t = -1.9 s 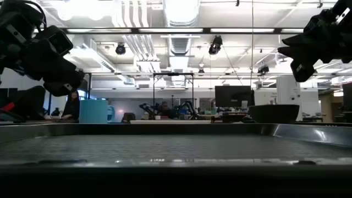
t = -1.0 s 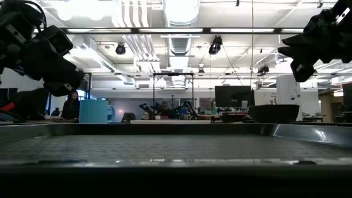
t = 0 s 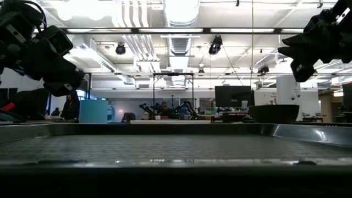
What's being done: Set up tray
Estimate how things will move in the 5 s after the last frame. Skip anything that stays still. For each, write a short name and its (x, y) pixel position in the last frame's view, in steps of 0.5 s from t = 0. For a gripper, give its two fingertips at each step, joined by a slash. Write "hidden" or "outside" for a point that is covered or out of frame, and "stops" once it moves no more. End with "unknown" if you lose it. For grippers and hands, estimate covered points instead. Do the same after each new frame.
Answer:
light blue mug: (95, 113) (95, 113) (95, 113) (95, 113) (95, 113) (95, 113) (95, 113) (95, 113) (95, 113) (95, 113) (86, 109)
robot's left gripper: (79, 71)/(74, 64) (79, 71)/(74, 64) (79, 71)/(74, 64) (80, 72)/(74, 68) (100, 67)/(101, 59) (100, 55)/(101, 49) (90, 56)/(94, 54) (98, 59)/(106, 58) (97, 91)/(103, 92) (91, 107)/(94, 109) (91, 108)/(91, 108)
robot's right gripper: (281, 44)/(278, 50) (275, 51)/(274, 58) (265, 51)/(265, 58) (260, 66)/(261, 72) (258, 67)/(259, 73) (257, 74)/(259, 80) (257, 81)/(259, 86) stops

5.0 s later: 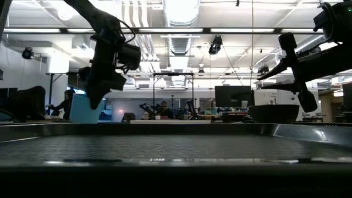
light blue mug: (86, 109) (85, 80) (66, 84) (56, 102) (54, 106) (56, 106) stops
robot's left gripper: (91, 108)/(91, 108) (94, 71)/(95, 71) (82, 68)/(82, 68) (84, 90)/(84, 90) (79, 91)/(83, 91) (88, 66)/(103, 64) (113, 29)/(125, 24) (123, 29)/(132, 25) (108, 40)/(116, 33) (90, 59)/(96, 51) (90, 49)/(94, 41)
robot's right gripper: (257, 82)/(259, 87) (263, 95)/(266, 100) (262, 95)/(265, 101) (264, 96)/(267, 102) (265, 96)/(268, 102) (265, 96)/(268, 102) (265, 95)/(268, 102) (250, 80)/(253, 86) (227, 104)/(231, 107) (214, 116)/(219, 118) (195, 95)/(199, 97)

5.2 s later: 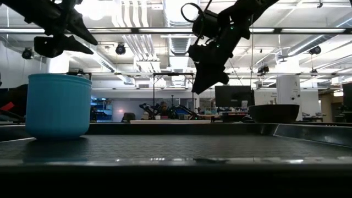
white plate: (171, 123) (171, 123) (171, 123) (171, 123) (171, 123) (171, 123) (171, 123) (171, 123) (171, 123) (173, 115) (174, 94)
robot's left gripper: (92, 49)/(96, 42) (97, 46)/(102, 39) stops
robot's right gripper: (194, 92)/(196, 94) (202, 99)/(200, 99) (202, 116)/(197, 114) (191, 125)/(187, 123) (187, 128)/(186, 127) (182, 99)/(182, 99) (200, 102)/(207, 104) (195, 119)/(203, 120) (193, 124)/(198, 124) (197, 127)/(198, 127) (195, 116)/(195, 116)

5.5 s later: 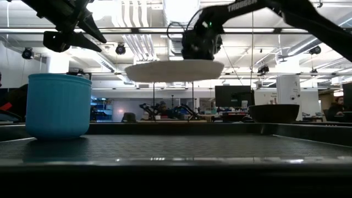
white plate: (175, 71) (195, 58) (145, 73) (141, 102) (145, 134) (146, 140) stops
dark gray bowl: (274, 115) (274, 115) (274, 115) hidden (274, 115) (274, 115) (274, 115) (274, 115) (265, 108) (255, 100) (241, 85)
robot's left gripper: (100, 46)/(104, 40) (99, 47)/(103, 40) (91, 49)/(95, 43) (90, 49)/(94, 42) (90, 50)/(94, 43) (90, 49)/(93, 42) (90, 50)/(93, 43) (89, 53)/(92, 46) stops
robot's right gripper: (196, 79)/(196, 79) (206, 80)/(206, 80) (188, 103)/(188, 103) (187, 112)/(187, 112) (191, 122)/(195, 125) (207, 94)/(214, 96) (240, 84)/(246, 82) (256, 103)/(261, 99) (258, 118)/(264, 115) (260, 116)/(260, 116) (237, 80)/(237, 80)

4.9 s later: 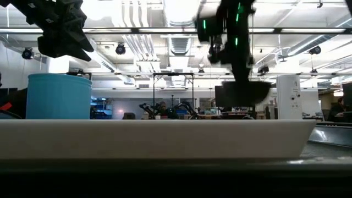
dark gray bowl: (246, 93) (220, 53) (176, 43) (169, 49) (161, 55) (154, 61) (144, 73) (138, 80) stops
robot's left gripper: (88, 55)/(92, 49) (89, 55)/(92, 49) (88, 54)/(91, 47) (85, 52)/(88, 43) (82, 50)/(86, 41) (81, 55)/(84, 47) stops
robot's right gripper: (242, 92)/(242, 92) (244, 43)/(244, 44) (220, 36)/(220, 36) (227, 33)/(226, 33) (208, 52)/(208, 52) (212, 64)/(212, 64) (198, 55)/(188, 56) (185, 12)/(177, 19) (221, 23)/(220, 26) outside outside

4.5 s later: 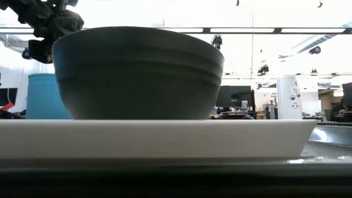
robot's left gripper: (80, 56)/(84, 48) (80, 56)/(84, 48) (80, 57)/(84, 48) (80, 57)/(83, 49) (89, 59)/(92, 51) (114, 41)/(117, 31) (130, 25)/(132, 16) (131, 29)/(133, 20) (131, 29)/(133, 20) (145, 50)/(148, 41) (174, 60)/(178, 53)
robot's right gripper: outside outside outside outside (214, 12)/(216, 16) (236, 62)/(243, 65) (262, 109)/(277, 111) (262, 129)/(278, 133) (272, 137)/(279, 139) (266, 132)/(267, 132) (248, 124)/(248, 124)

